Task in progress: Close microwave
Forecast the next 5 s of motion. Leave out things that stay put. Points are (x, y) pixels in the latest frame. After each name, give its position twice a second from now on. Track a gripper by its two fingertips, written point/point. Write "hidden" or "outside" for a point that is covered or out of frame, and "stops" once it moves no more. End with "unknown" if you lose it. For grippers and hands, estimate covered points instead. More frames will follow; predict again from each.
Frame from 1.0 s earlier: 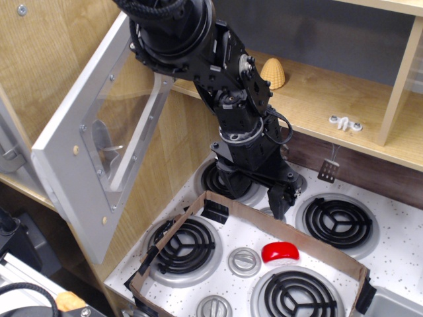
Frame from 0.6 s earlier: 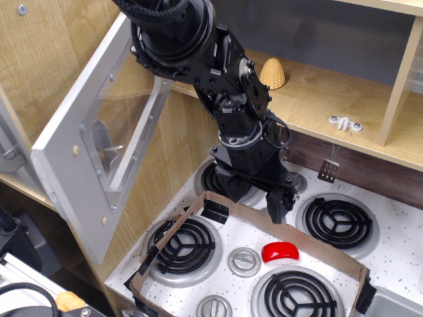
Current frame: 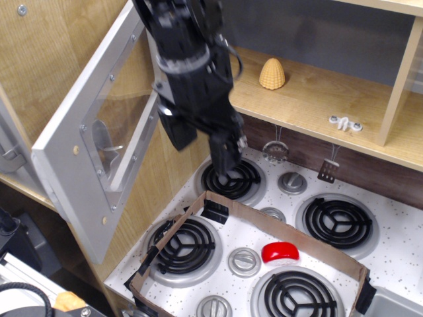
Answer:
grey microwave door: (114, 120) (114, 120) (114, 120) (116, 121) (116, 121) (152, 121) (227, 104) (273, 78) (280, 65) (281, 62) (282, 60)
black robot gripper: (181, 147)/(225, 171) (100, 83)/(146, 113) (26, 55)/(70, 92) (4, 83)/(30, 117) (5, 102)/(32, 131) (102, 130)/(120, 151) (208, 151)/(225, 162) (257, 140)/(270, 144) (294, 119)/(305, 119) (313, 106)/(325, 106) (331, 94)/(344, 93)

